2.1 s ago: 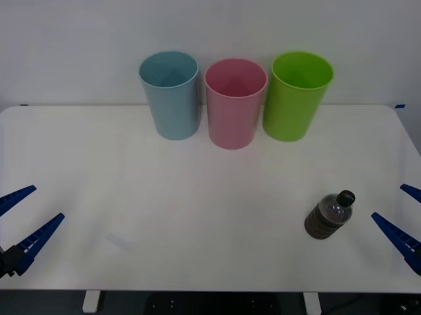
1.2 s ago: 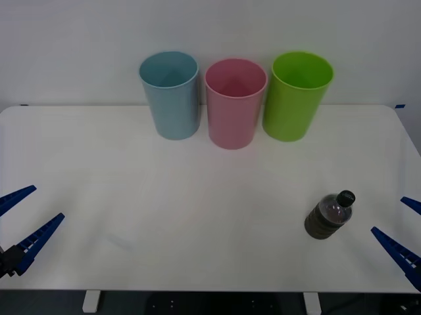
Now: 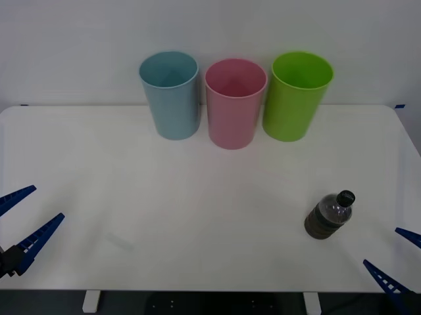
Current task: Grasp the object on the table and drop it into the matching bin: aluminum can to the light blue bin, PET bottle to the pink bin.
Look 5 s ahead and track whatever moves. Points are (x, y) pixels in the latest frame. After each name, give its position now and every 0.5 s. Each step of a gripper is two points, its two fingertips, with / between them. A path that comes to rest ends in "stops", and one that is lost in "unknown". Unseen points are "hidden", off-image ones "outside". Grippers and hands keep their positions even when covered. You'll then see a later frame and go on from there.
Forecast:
PET bottle with black cap: (330, 215) (330, 215) (330, 215) (330, 215) (330, 215) (330, 215) (329, 216) (329, 216) (330, 216) (335, 207) (346, 187)
robot's right gripper: (369, 261)/(397, 232) (354, 260)/(382, 233) (342, 253)/(369, 227) (327, 246)/(354, 220) (314, 237)/(342, 213) (306, 229)/(334, 206) (301, 224)/(330, 202) (310, 216)/(320, 209) (311, 214)/(318, 209) (317, 205)/(324, 200) (324, 186)/(331, 181)

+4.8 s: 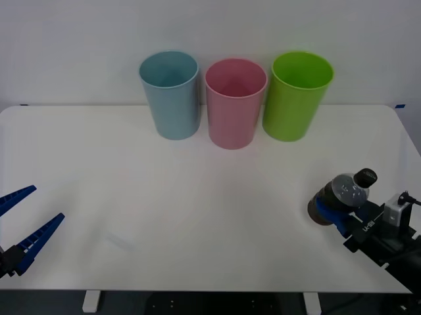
PET bottle with black cap: (341, 198) (354, 172) (362, 139) (344, 92) (315, 58) (281, 46) (256, 42) (244, 39) (236, 83) (233, 110) (234, 117)
robot's right gripper: (320, 194)/(328, 189) (331, 174)/(338, 169) (333, 138)/(339, 133) (313, 94)/(319, 89) (288, 64)/(295, 58) (260, 49)/(267, 45) (234, 47)/(241, 43) (225, 44)/(232, 40) (216, 48)/(242, 33) (223, 55)/(253, 36) (246, 74)/(275, 51)

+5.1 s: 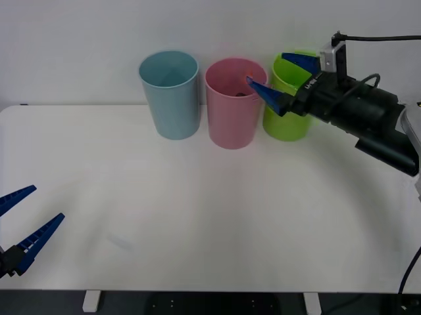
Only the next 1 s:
robot's right gripper: (255, 82)/(283, 57) (290, 121)/(316, 89) (322, 164)/(344, 128)

